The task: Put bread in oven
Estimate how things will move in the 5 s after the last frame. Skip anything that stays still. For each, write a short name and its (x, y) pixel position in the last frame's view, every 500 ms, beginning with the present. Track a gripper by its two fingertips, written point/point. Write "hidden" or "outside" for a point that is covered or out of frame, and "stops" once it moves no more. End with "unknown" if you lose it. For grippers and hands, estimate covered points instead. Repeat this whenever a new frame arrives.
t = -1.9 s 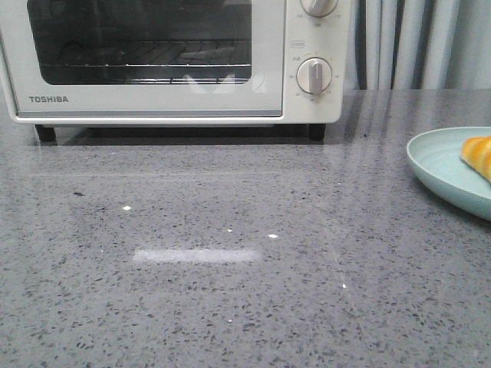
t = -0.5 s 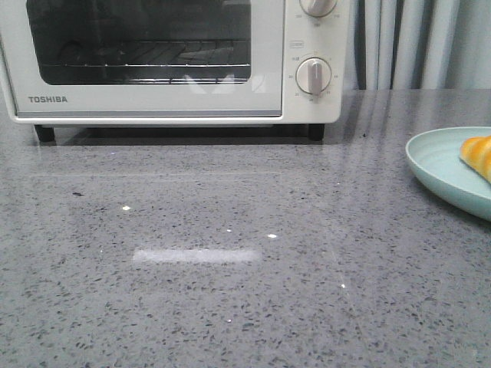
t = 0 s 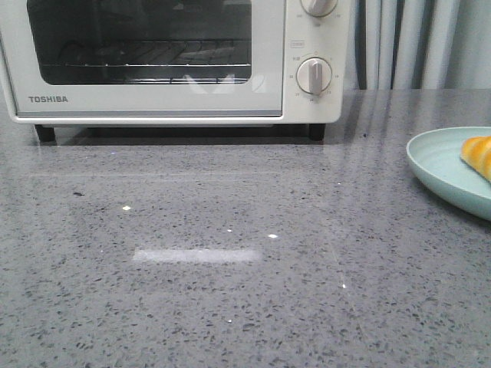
toaster oven door with glass window: (143, 35) (143, 35) (143, 35) (143, 35) (143, 35) (143, 35) (143, 35) (143, 35) (143, 35) (143, 35) (141, 91)

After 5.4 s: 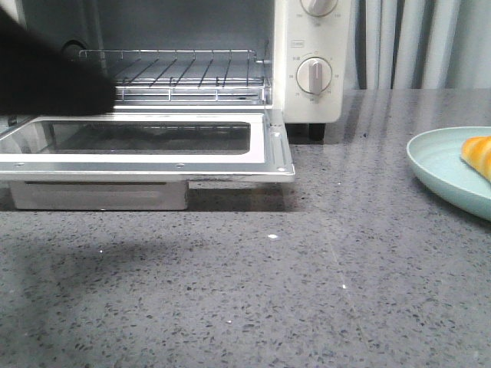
golden croissant: (489, 160) (489, 160) (489, 160) (489, 160) (489, 160) (489, 160) (489, 160) (489, 160) (489, 156) (489, 118) (483, 20)
right gripper: outside outside outside outside outside (488, 103)/(489, 96) (489, 119)/(489, 112) (489, 140)/(489, 133) (489, 152)/(489, 144) (489, 132)/(489, 124) outside

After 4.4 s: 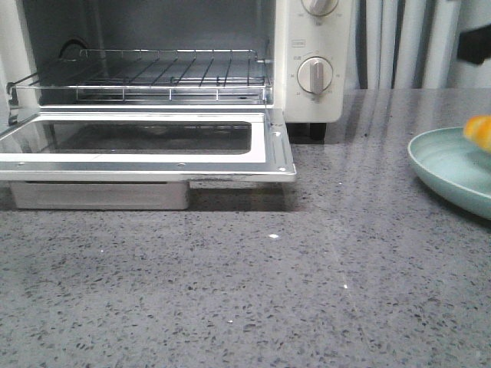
golden croissant: (489, 137) (484, 39) (422, 0) (328, 1) (261, 9) (220, 19) (221, 19) (220, 41) (209, 41) (199, 41) (198, 51)
right gripper: (489, 132)/(489, 124) outside outside outside outside outside outside (214, 24)/(233, 17) (204, 26)/(224, 18) (194, 27)/(214, 18) (173, 30)/(217, 17)

